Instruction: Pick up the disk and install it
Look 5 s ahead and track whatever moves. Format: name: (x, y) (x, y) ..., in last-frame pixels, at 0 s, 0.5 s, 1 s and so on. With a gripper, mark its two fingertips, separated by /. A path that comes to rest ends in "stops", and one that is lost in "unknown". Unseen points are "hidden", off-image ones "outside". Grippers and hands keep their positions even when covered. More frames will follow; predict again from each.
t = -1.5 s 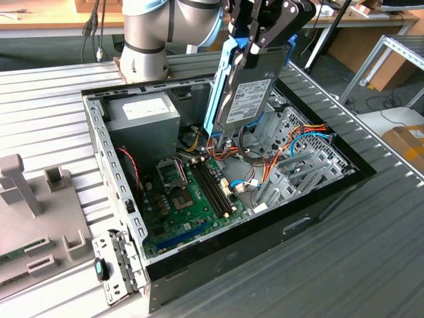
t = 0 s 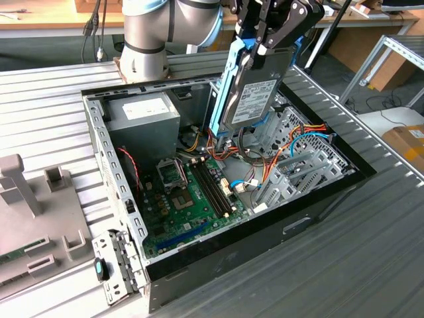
hard disk in blue caddy: (253, 89) (253, 90) (254, 91) (254, 92) (254, 92) (255, 93) (257, 95) (264, 103) (271, 112) (278, 120) (285, 126)
gripper: (243, 56)/(254, 67) (243, 56)/(255, 68) (243, 57)/(254, 68) (243, 58)/(254, 69) (243, 58)/(254, 69) (243, 58)/(254, 69) (245, 60)/(256, 71) (252, 68)/(264, 80) (262, 77)/(274, 90) (270, 85)/(283, 99) (277, 93)/(291, 108)

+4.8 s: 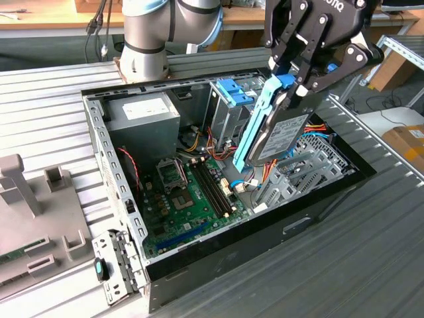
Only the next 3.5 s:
hard disk in blue caddy: (283, 125) (288, 128) (298, 128) (314, 125) (324, 122) (331, 120) stops
gripper: (275, 91)/(288, 105) (280, 96)/(295, 111) (291, 94)/(306, 108) (308, 92)/(322, 105) (323, 89)/(337, 102) (331, 88)/(345, 100) (330, 91)/(344, 103) (330, 92)/(343, 105)

